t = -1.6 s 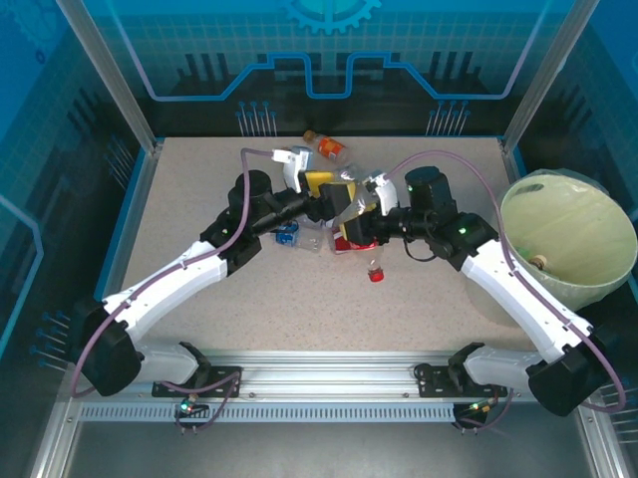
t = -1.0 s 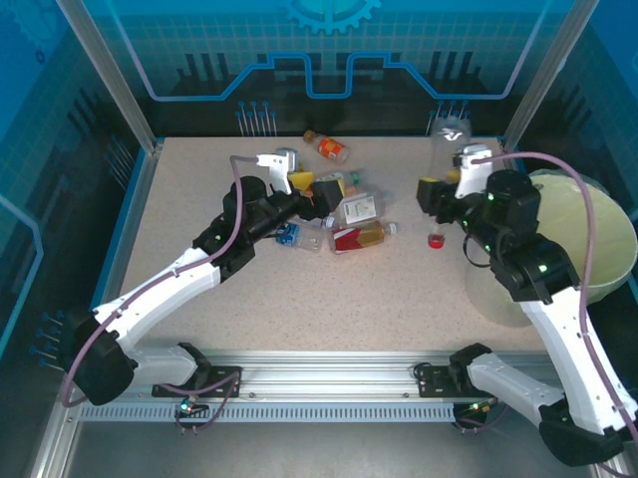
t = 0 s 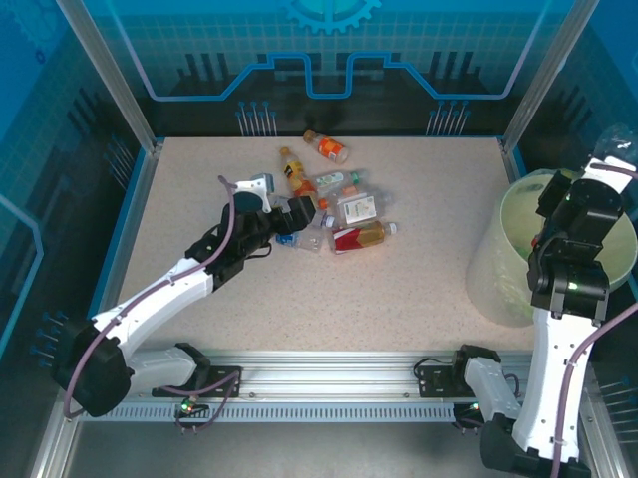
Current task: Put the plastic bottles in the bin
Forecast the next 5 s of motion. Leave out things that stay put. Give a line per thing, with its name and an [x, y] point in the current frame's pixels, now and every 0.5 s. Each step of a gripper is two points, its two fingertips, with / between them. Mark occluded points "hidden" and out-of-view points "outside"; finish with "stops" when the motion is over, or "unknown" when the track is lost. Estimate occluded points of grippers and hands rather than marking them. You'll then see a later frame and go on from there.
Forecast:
clear cola bottle with red cap: [587, 180] [570, 199] [553, 217] [535, 235] [535, 235] [535, 235] [535, 235] [535, 235] [535, 235] [535, 235] hidden
bottle with red and gold label: [362, 236] [362, 236] [362, 236] [362, 236] [362, 236] [362, 236] [362, 236] hidden hidden hidden [485, 172]
robot's left gripper: [280, 208]/[309, 201] [276, 211]/[305, 202] [278, 215]/[307, 205] [275, 218]/[303, 206] [270, 221]/[296, 206] [263, 228]/[287, 208] [245, 237]/[268, 214] [243, 239]/[266, 216] [246, 239]/[271, 219] [257, 230]/[281, 212] [287, 214]/[315, 202]
robot's right gripper: [571, 178]/[600, 191] [545, 215]/[570, 227] [530, 215]/[568, 234] [528, 206]/[571, 229] [456, 191]/[504, 190] [372, 226]/[398, 197] [350, 253]/[354, 218] [349, 255]/[345, 223] [346, 253]/[344, 234] [346, 225]/[353, 204] [414, 174]/[437, 159]

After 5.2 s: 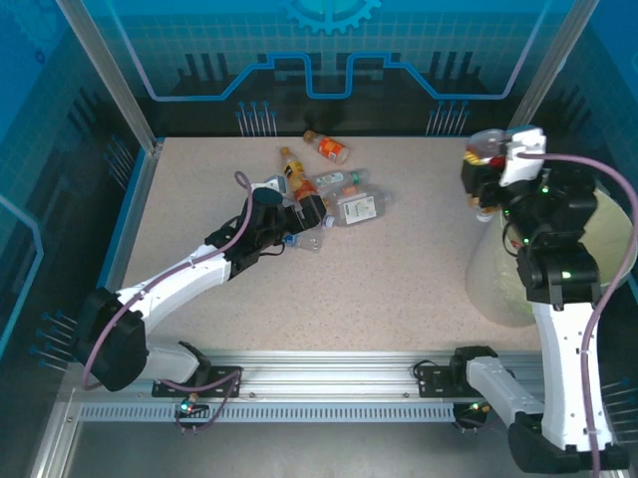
bottle with red and gold label: [485, 172] [563, 201] hidden hidden hidden [557, 258] stops
bottle with blue label: [296, 236] [296, 236] [296, 236] [296, 236] [296, 236] [296, 236] [296, 236] [294, 242] [295, 246] [308, 227] [326, 207]
robot's left gripper: [291, 216]/[319, 204] [291, 216]/[320, 205] [291, 216]/[319, 205] [286, 218]/[315, 206] [270, 231]/[296, 213] [268, 239]/[291, 217] [268, 247]/[290, 221] [273, 251]/[291, 229] [278, 247]/[292, 232] [292, 222]/[305, 209] [319, 191]/[333, 188]
robot's right gripper: [470, 155]/[499, 148] [570, 168]/[600, 180] [596, 213]/[623, 228] [581, 214]/[627, 238] [569, 205]/[616, 230] [502, 182]/[550, 199] [452, 187]/[491, 193] [449, 190]/[489, 194] [414, 197]/[447, 189] [394, 205]/[425, 193] [363, 217]/[389, 201]

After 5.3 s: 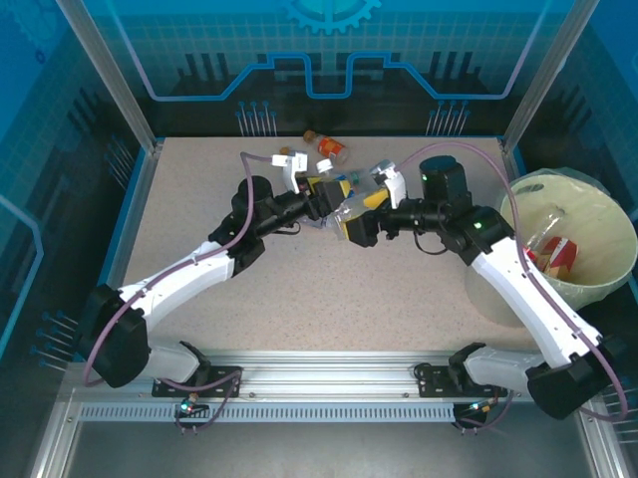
bottle with blue label: [338, 200] [343, 193] [352, 189] [381, 181] [464, 166] [551, 186] [576, 207] hidden [564, 274] stops
robot's left gripper: [335, 181]/[347, 183] [341, 175]/[352, 180] [341, 174]/[354, 180] [337, 170]/[355, 181] [312, 172]/[337, 177] [302, 193]/[329, 190] [290, 204]/[316, 196] [291, 203]/[316, 192] [290, 207]/[315, 193] [284, 211]/[306, 194] [274, 228]/[293, 207]
robot's right gripper: [343, 224]/[365, 204] [333, 221]/[349, 209] [336, 219]/[350, 209] [365, 206]/[383, 197] [455, 177]/[483, 175] [531, 200]/[560, 207] [549, 228]/[576, 239] [545, 238]/[581, 254] [542, 232]/[585, 252] [515, 203]/[562, 221] [413, 179]/[453, 169]

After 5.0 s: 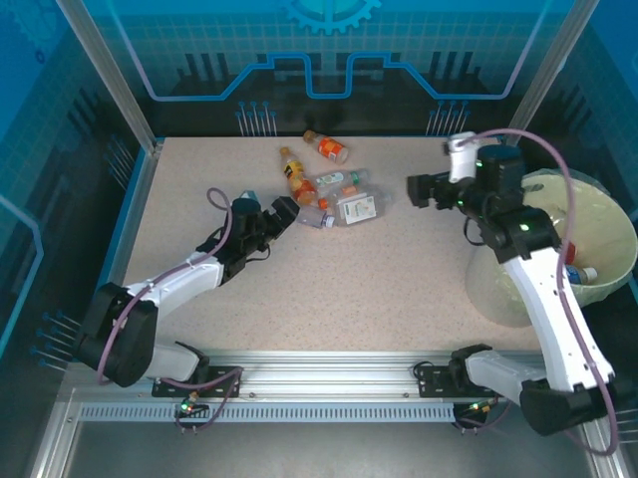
square clear bottle with white label: [360, 208] [360, 208] [360, 208] [361, 212] [361, 219] [367, 210] [383, 187] [423, 168] [525, 178] [545, 210] [529, 228]
robot's left gripper: [274, 228]/[293, 207] [265, 236]/[283, 213] [258, 239]/[278, 216] [255, 242]/[276, 220] [255, 242]/[276, 220] [255, 242]/[277, 220] [266, 234]/[287, 214] [281, 227]/[303, 209] stops
robot's right gripper: [414, 178]/[456, 169] [356, 220]/[370, 187] [347, 211]/[350, 180] [350, 227]/[350, 201] [353, 236]/[354, 213] [351, 230]/[352, 214] [350, 203]/[357, 186] [412, 164]/[432, 153] [534, 160]/[559, 167] [548, 195]/[570, 207] [529, 211]/[548, 223]

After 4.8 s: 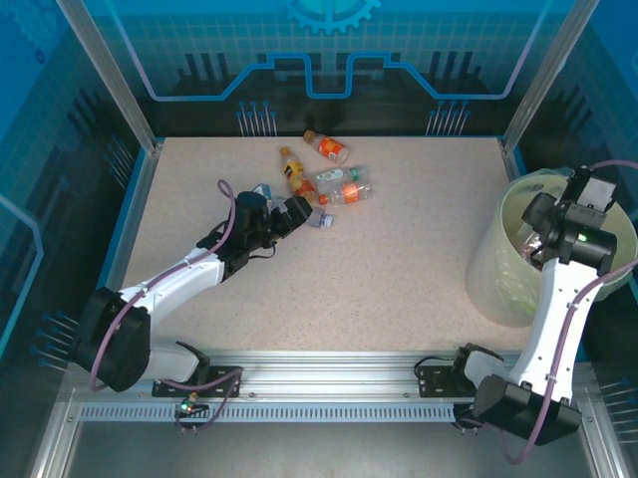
square clear bottle with white label: [532, 229] [525, 227] stops
slim clear bottle with white cap: [302, 213] [302, 213] [302, 213] [302, 213] [302, 213] [302, 213] [302, 213] [302, 213] [305, 215] [310, 216] [315, 218]
robot's left gripper: [286, 225]/[308, 208] [286, 227]/[309, 209] [287, 228]/[310, 210] [287, 230]/[310, 212] [286, 232]/[310, 212] [272, 235]/[294, 212] [269, 222]/[291, 199] [271, 222]/[290, 200] [282, 215]/[294, 201] [286, 221]/[298, 210] [291, 208]/[302, 200]
robot's right gripper: [540, 209]/[561, 221] [514, 211]/[537, 224] [509, 202]/[545, 225] [520, 185]/[556, 210] [465, 174]/[501, 179] [408, 186]/[442, 176] [409, 193]/[444, 181] [410, 196]/[446, 182] [409, 197]/[445, 183] [387, 209]/[418, 196] [364, 216]/[391, 201]

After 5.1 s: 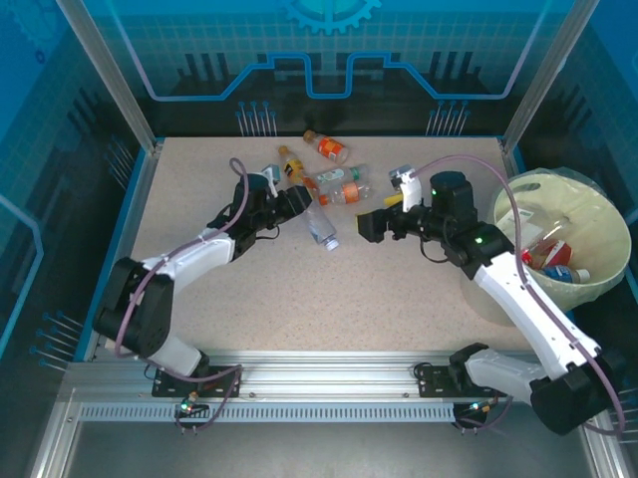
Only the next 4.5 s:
slim clear bottle with white cap: [316, 218] [336, 216] [342, 215] [346, 212] [388, 197] [489, 179] hidden hidden hidden [562, 245]
robot's left gripper: [298, 201]/[309, 195] [324, 191]/[333, 191] [329, 190]/[337, 190] [327, 187]/[342, 189] [315, 176]/[336, 178] [306, 178]/[331, 177] [307, 181]/[332, 178] [309, 182]/[336, 178] [309, 184]/[336, 179] [294, 191]/[320, 180]
robot's right gripper: [357, 217]/[384, 203] [327, 225]/[351, 210] [324, 223]/[339, 215] [329, 220]/[341, 214] [370, 207]/[385, 201] [468, 180]/[490, 178] [557, 204]/[580, 211] [558, 222]/[602, 241] [546, 217]/[593, 239] [496, 192]/[542, 208]

